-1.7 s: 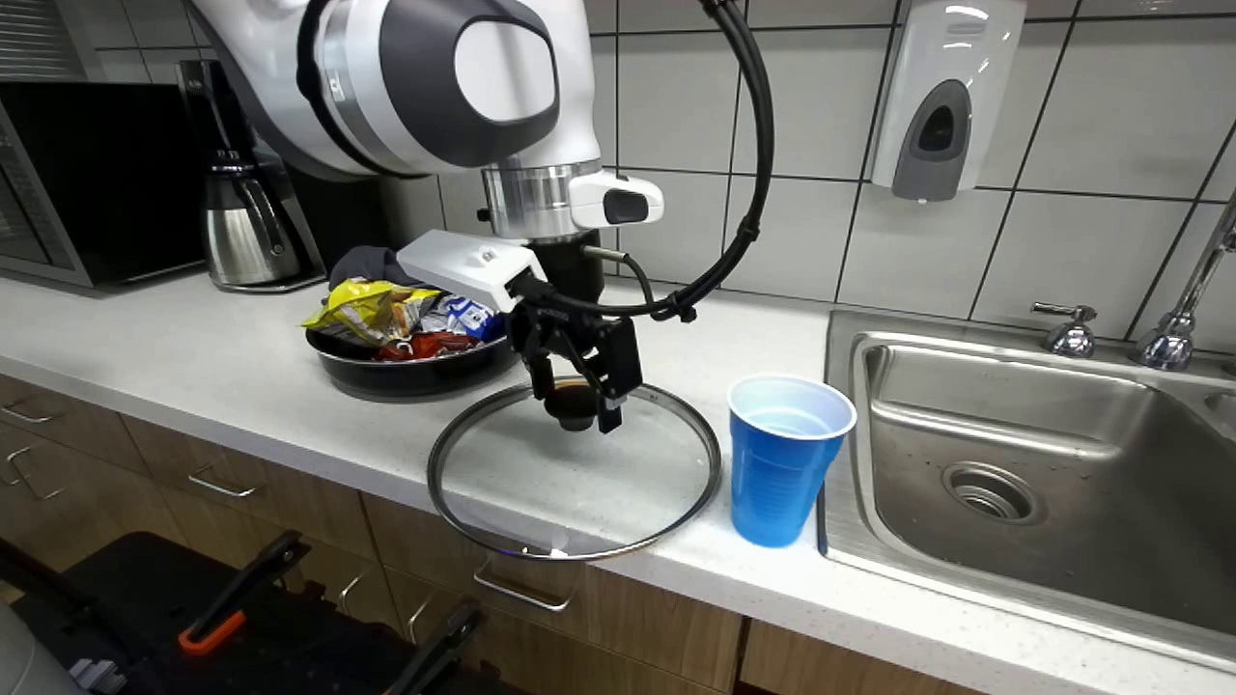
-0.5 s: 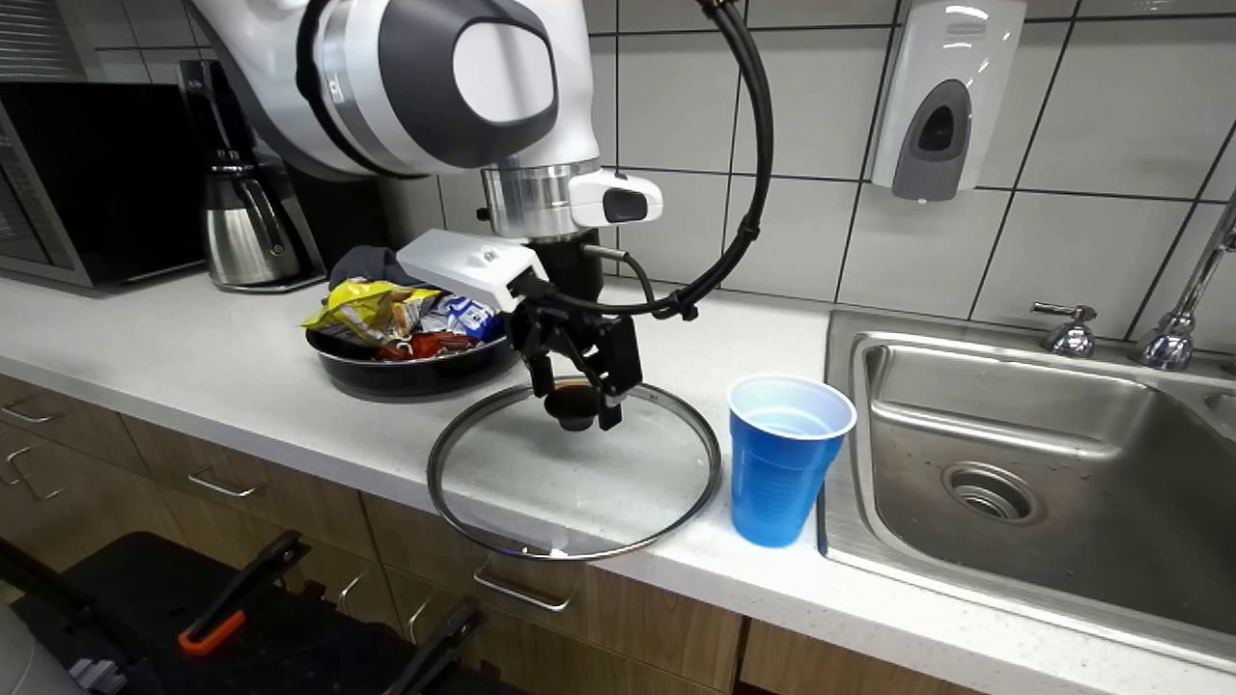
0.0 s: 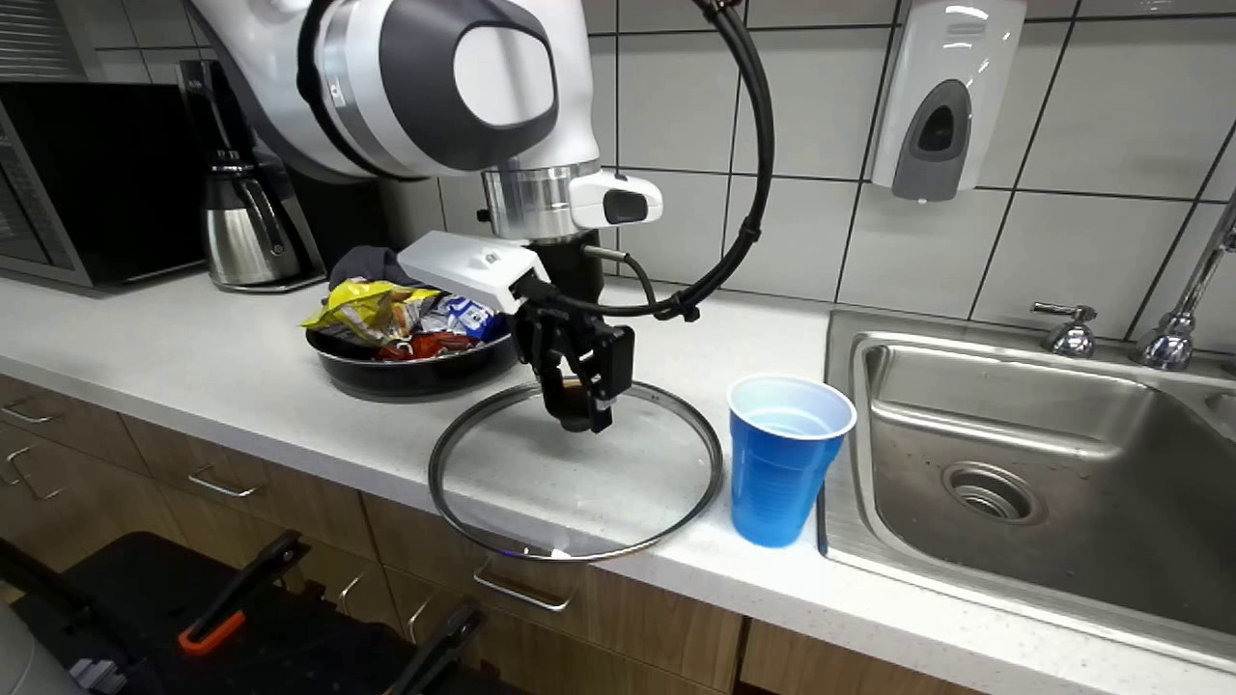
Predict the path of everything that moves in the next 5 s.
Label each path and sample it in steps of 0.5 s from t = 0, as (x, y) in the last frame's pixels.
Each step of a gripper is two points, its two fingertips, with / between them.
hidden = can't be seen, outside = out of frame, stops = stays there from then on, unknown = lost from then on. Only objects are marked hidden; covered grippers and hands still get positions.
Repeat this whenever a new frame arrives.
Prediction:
glass lid with black knob: (575, 467) (575, 465) (574, 459) (578, 448) (585, 429) (592, 410) (586, 387) (570, 359) (553, 332) (523, 313) (499, 296)
gripper: (600, 425)/(556, 407) (600, 423)/(556, 406) (599, 420)/(555, 402) (601, 411)/(555, 395) (602, 401)/(555, 386) (612, 374)/(563, 362) (633, 342)/(583, 333) (636, 311)/(585, 305) (590, 284)/(542, 281) (546, 274)/(500, 272) (524, 258)/(479, 258)

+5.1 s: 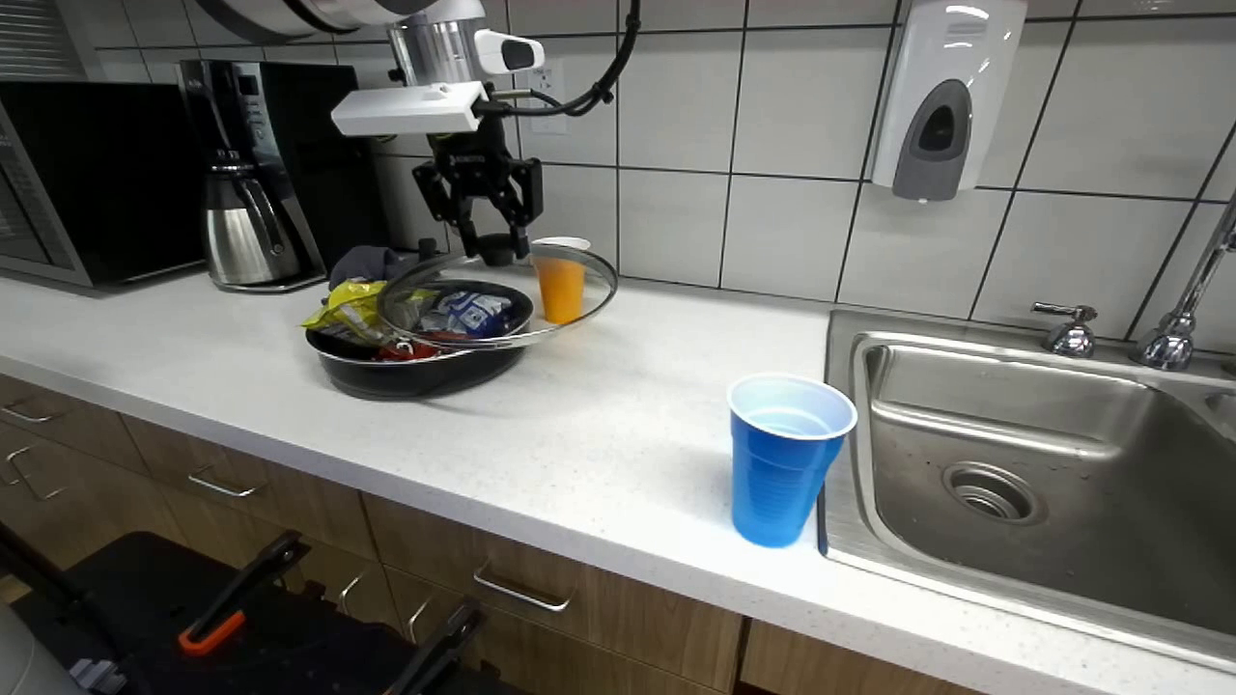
glass lid with black knob: (496, 293) (478, 274) (468, 261) (453, 253) (433, 259) (421, 276) (419, 293) (420, 308) stops
gripper: (522, 255)/(477, 255) (502, 232)/(458, 235) (492, 219)/(448, 224) (478, 212)/(434, 217) (452, 218)/(408, 224) (446, 238)/(402, 243) (445, 257)/(400, 262) (447, 275)/(403, 278) (455, 273)/(411, 276) (457, 269)/(415, 272) (447, 271)/(405, 272)

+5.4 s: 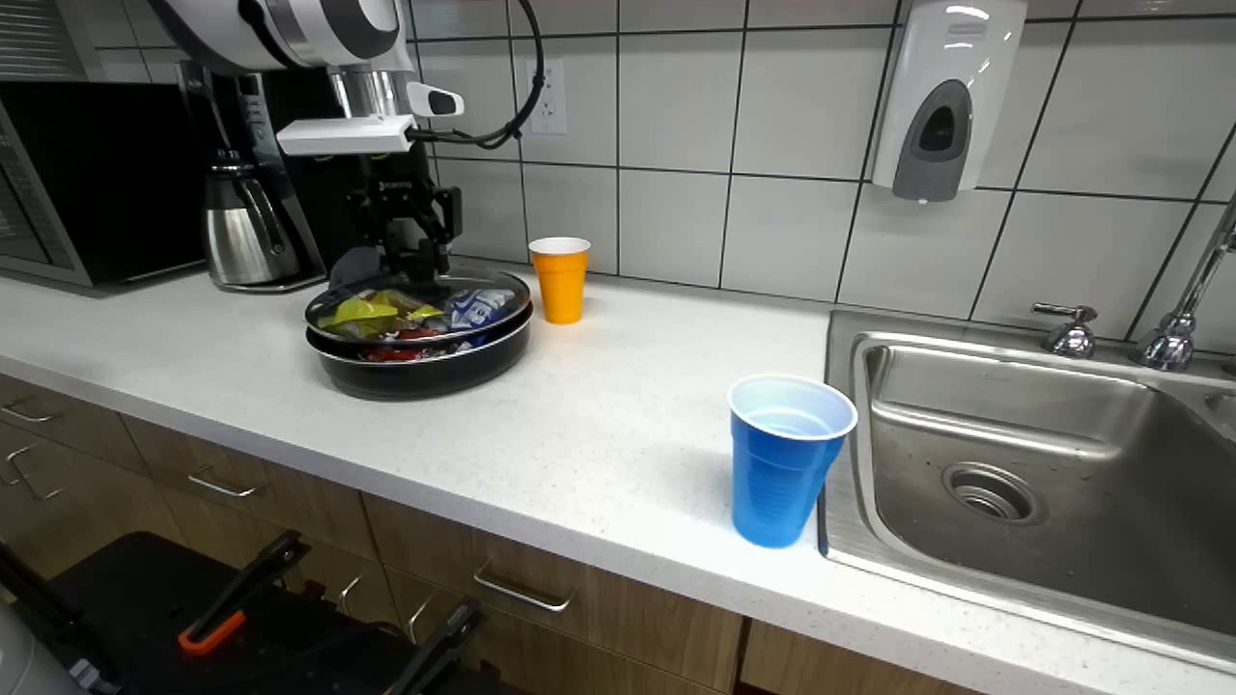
gripper: (443, 271)/(400, 272) (443, 271)/(401, 272) (442, 271)/(399, 272) (438, 271)/(395, 272) (435, 273)/(392, 274) (439, 276)/(396, 278) (441, 275)/(399, 277) (442, 276)/(400, 277) (451, 258)/(390, 261) (452, 247)/(390, 250) (452, 232)/(389, 235)

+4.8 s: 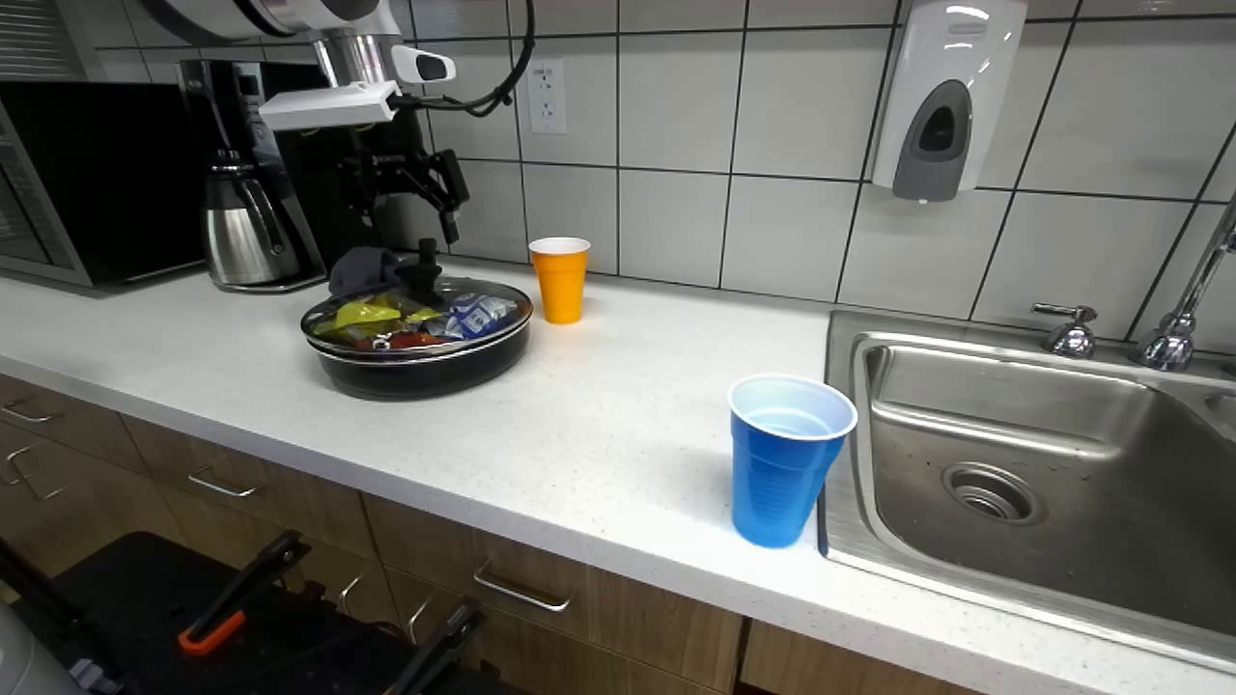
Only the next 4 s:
gripper: (452, 240)/(389, 243) (449, 227)/(385, 229) (440, 236)/(376, 232) (456, 251)/(392, 244) (460, 265)/(396, 258) stops

